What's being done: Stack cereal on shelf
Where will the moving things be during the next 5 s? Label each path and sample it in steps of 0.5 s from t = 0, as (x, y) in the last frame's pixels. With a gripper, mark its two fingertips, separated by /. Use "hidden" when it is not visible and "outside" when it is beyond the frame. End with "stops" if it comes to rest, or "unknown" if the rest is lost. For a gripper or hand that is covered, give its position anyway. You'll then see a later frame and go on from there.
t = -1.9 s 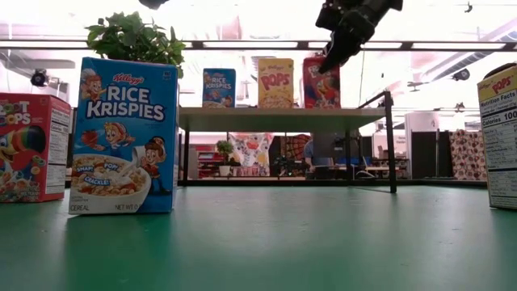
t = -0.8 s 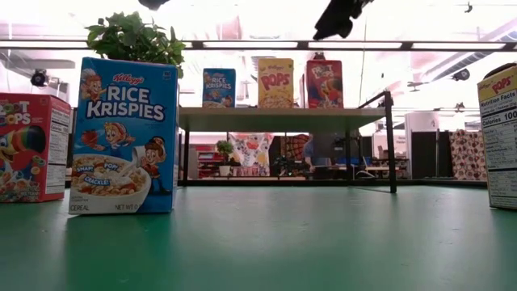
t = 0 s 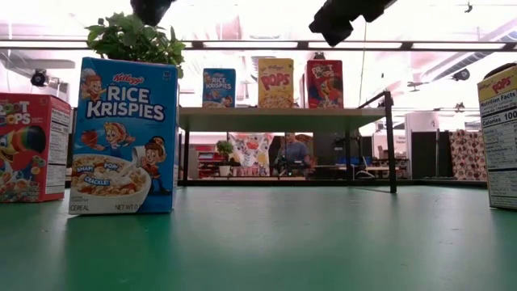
blue Rice Krispies box: (124, 136) (124, 136) (124, 136) (125, 136) (126, 136) (138, 115) (192, 16) (206, 22) (219, 53) (216, 67) (216, 77)
robot's left gripper: outside (154, 12)/outside (142, 72)/(123, 45) (143, 90)/(126, 75) (140, 97)/(125, 88) (142, 88)/(129, 81) outside outside (223, 29)/(216, 29) (220, 49)/(215, 46) (218, 61)/(214, 58)
robot's right gripper: (324, 12)/(312, 25) (322, 9)/(308, 22) (328, 2)/(312, 17) (329, 3)/(312, 18) (328, 4)/(312, 19) (330, 9)/(314, 24) (331, 11)/(315, 25) stops

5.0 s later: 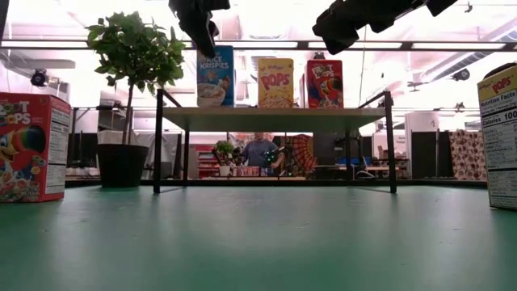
robot's left gripper: (218, 61)/(214, 58) (221, 62)/(217, 58) (218, 69)/(215, 67) (218, 70)/(215, 69) (220, 70)/(216, 68) (216, 60)/(212, 57) (206, 35)/(201, 30) (194, 65)/(193, 66) (200, 75)/(200, 75) (196, 67)/(195, 67) (210, 52)/(210, 51)

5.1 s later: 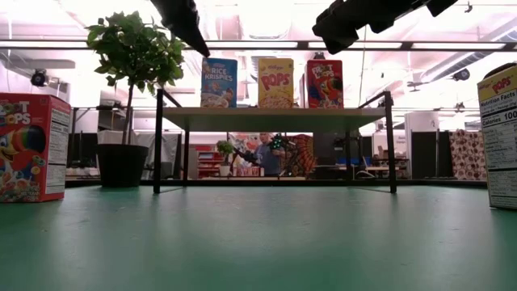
red Froot Loops box: (25, 148) (25, 148) (25, 148) (25, 148) (25, 148) (25, 148) (25, 148) (26, 147) (30, 143) (109, 63) (156, 31)
robot's left gripper: (210, 57)/(210, 57) (208, 62)/(208, 63) (207, 62)/(207, 63) (210, 52)/(210, 52) (140, 20)/(138, 16) (40, 61)/(27, 52) (50, 97)/(17, 95) (52, 111)/(26, 111) (52, 104)/(38, 103) (108, 25)/(97, 13) outside
robot's right gripper: (333, 15)/(316, 28) (333, 15)/(316, 28) (333, 15)/(316, 28) (333, 15)/(316, 28) (333, 15)/(316, 28) (332, 14)/(315, 27) (332, 14)/(315, 27) (333, 14)/(316, 27) (333, 14)/(316, 28) (334, 6)/(316, 17) outside

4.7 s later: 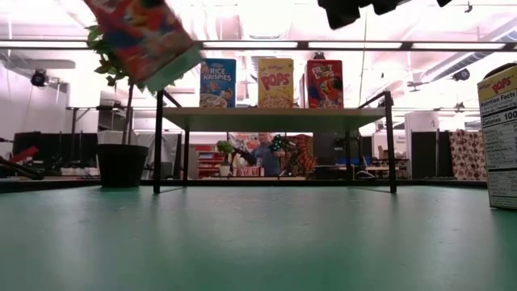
red Froot Loops box: (141, 32) (167, 30) (193, 29) (219, 27) (238, 15) (228, 24) (231, 44) (239, 64) stops
robot's left gripper: outside outside outside outside outside (213, 4)/outside (222, 16)/(224, 10) (233, 38)/(235, 35) stops
robot's right gripper: outside/(320, 1) outside outside outside/(341, 4) (378, 9)/(355, 23) (380, 12)/(357, 25) (379, 10)/(356, 23) (379, 10)/(355, 23) (378, 9)/(355, 22) stops

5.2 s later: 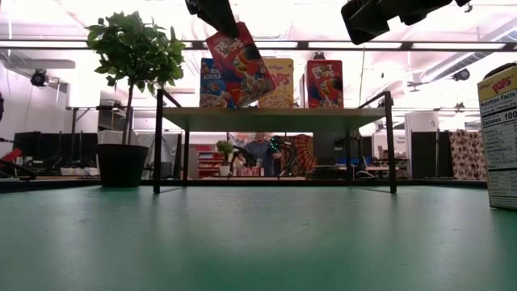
red Froot Loops box: (241, 65) (242, 64) (249, 64) (259, 66) (265, 68) (272, 71) (279, 73) (281, 75) (289, 76) (297, 78) (301, 78)
robot's left gripper: (235, 40)/(237, 37) (236, 40)/(238, 37) (243, 35)/(246, 31) (247, 42)/(250, 38) (254, 46)/(257, 43) (260, 48)/(263, 45) (267, 51)/(272, 48) (270, 47)/(277, 43) (272, 36)/(278, 30) (271, 12)/(275, 4) outside
robot's right gripper: (376, 7)/(353, 19) (376, 7)/(353, 20) (376, 7)/(353, 20) (379, 11)/(356, 24) (379, 11)/(356, 24) (379, 12)/(356, 25) (379, 11)/(356, 25) (379, 11)/(356, 25) (379, 11)/(356, 25) (373, 7)/(351, 20) (312, 17)/(313, 22)

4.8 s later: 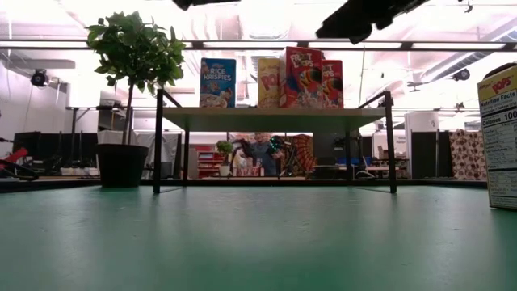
red Froot Loops box: (301, 78) (301, 78) (301, 78) (301, 78) (301, 77) (305, 74) (321, 68) (336, 68) (333, 73) (332, 77) (333, 77)
robot's right gripper: (327, 21)/(319, 30) (308, 6)/(309, 11) (300, 30)/(300, 37) (298, 45)/(295, 53) (302, 57)/(299, 64) (301, 53)/(299, 59) (320, 38)/(318, 45) (333, 44)/(331, 50) (331, 48)/(329, 53) (331, 52)/(329, 57) (331, 52)/(329, 57)

